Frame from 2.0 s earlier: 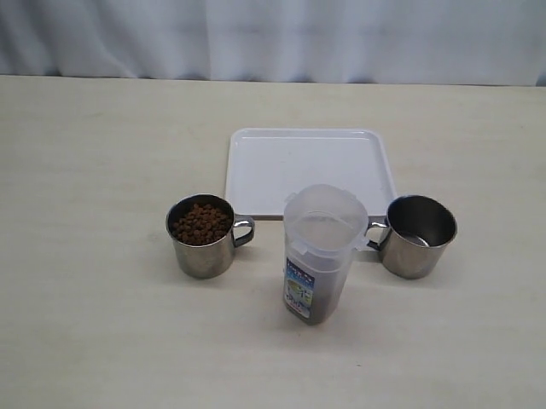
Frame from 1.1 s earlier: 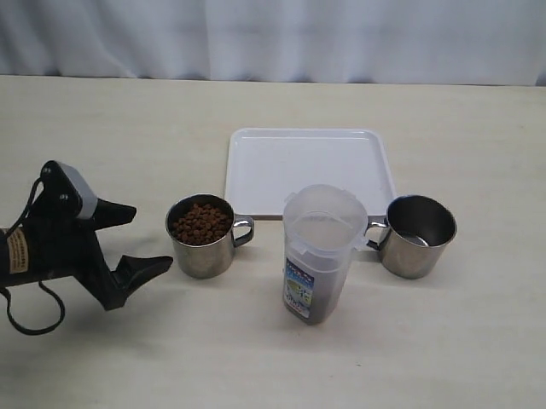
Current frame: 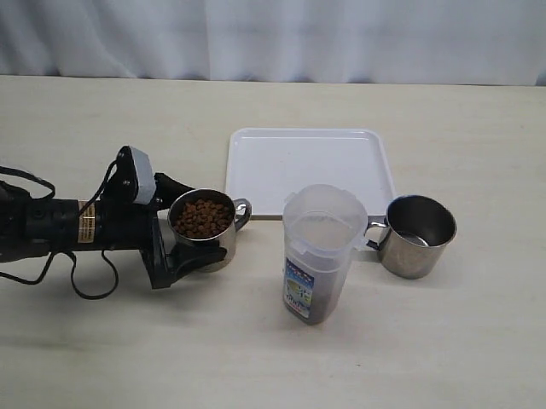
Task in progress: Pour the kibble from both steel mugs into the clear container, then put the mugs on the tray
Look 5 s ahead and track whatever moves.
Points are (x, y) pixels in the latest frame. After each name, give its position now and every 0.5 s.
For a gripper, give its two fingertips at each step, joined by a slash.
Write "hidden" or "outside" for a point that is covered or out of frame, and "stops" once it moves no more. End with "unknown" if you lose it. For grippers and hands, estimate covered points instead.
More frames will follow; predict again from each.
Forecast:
steel mug: (206, 230) (206, 230) (202, 224) (179, 177) (185, 132) (202, 122) (223, 125) (250, 135) (278, 145) (283, 148) (287, 150)
robot's left gripper: (245, 228)/(254, 275) (253, 230)/(260, 275) (254, 235)/(260, 274) (221, 169)/(236, 211) (226, 133)/(250, 186) (243, 114)/(271, 168) (264, 121)/(291, 180) (295, 141)/(316, 203) (325, 140)/(339, 208) (330, 136)/(336, 204) (342, 148)/(338, 212)

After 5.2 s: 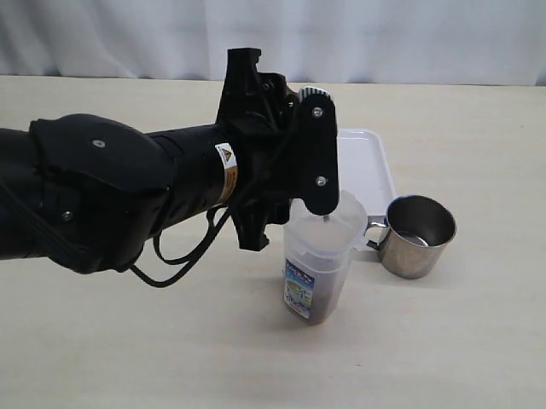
steel mug: (288, 151) (294, 148) (296, 143) (296, 138) (296, 134) (295, 131) (295, 130) (295, 127) (295, 126) stops
robot's left gripper: (342, 144)/(338, 208) (362, 147)/(347, 211) (360, 138)/(342, 201) (363, 139)/(340, 200) (368, 140)/(341, 200) (372, 137)/(343, 197) (373, 138)/(344, 197) (375, 140)/(342, 196) (376, 140)/(341, 195) (377, 141)/(341, 195) (374, 136)/(337, 190)

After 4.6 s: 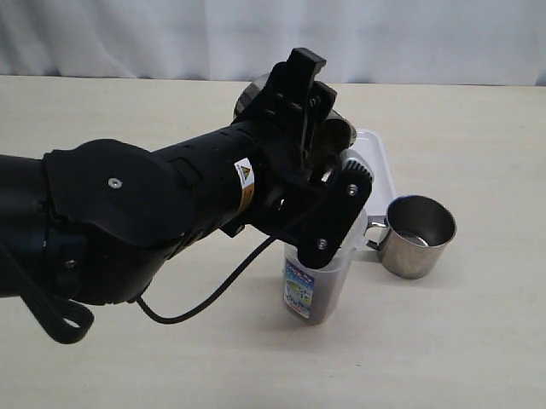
steel mug: (295, 125) (295, 122) (295, 119) (297, 116) (303, 111) (310, 107) (313, 107) (317, 107) (320, 107) stops
robot's left gripper: (377, 141)/(341, 195) (376, 137)/(338, 190) (380, 136)/(341, 190) (381, 135)/(340, 188) (398, 124)/(354, 177) (405, 129)/(355, 178) (405, 129)/(350, 173) (409, 134)/(350, 172) (422, 141)/(357, 175) (426, 141)/(357, 172) (430, 144)/(358, 172)

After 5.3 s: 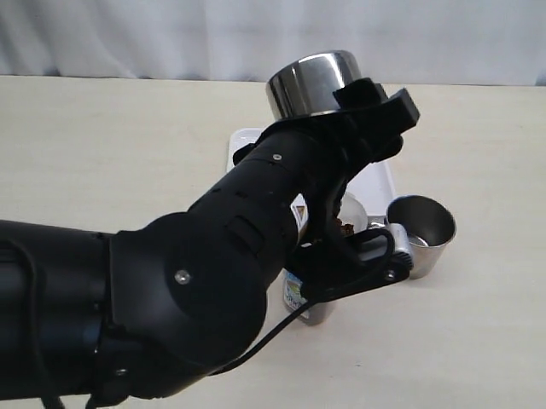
steel mug: (326, 109) (294, 87) (263, 64) (247, 72) (256, 130) (261, 164) (263, 171) stops
robot's left gripper: (433, 153)/(362, 179) (410, 135)/(350, 175) (311, 34)/(322, 114) (287, 84)/(309, 129) (314, 139)/(330, 167) (311, 180)/(326, 205) (314, 183)/(327, 211) (316, 157)/(329, 194) (247, 70)/(252, 73) (55, 47)/(55, 47) outside

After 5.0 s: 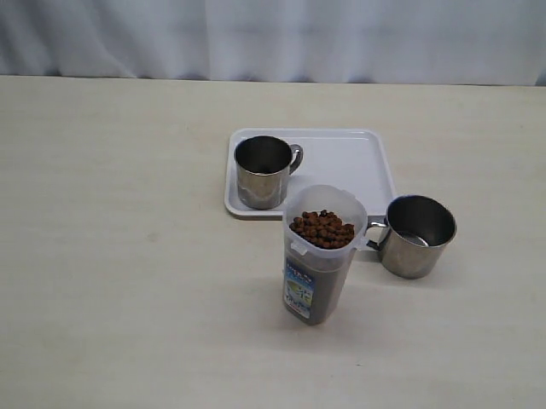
robot's right gripper: outside outside outside outside outside outside outside outside (458, 242)/(517, 237) (407, 228)/(457, 216) (396, 230)/(442, 219)

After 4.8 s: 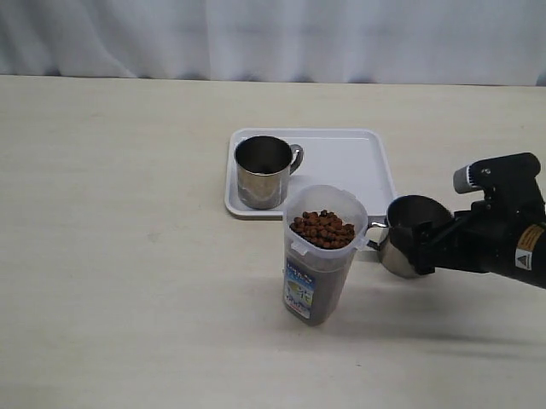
steel mug: (415, 236) (409, 226) (393, 196) (378, 166) (369, 168) (361, 170) stops
robot's right gripper: (400, 233)/(447, 221) (395, 231)/(441, 219) (407, 159)/(452, 149) (360, 162)/(396, 151) (343, 159)/(377, 149) (343, 146)/(382, 133) (411, 87)/(416, 85) outside outside outside outside

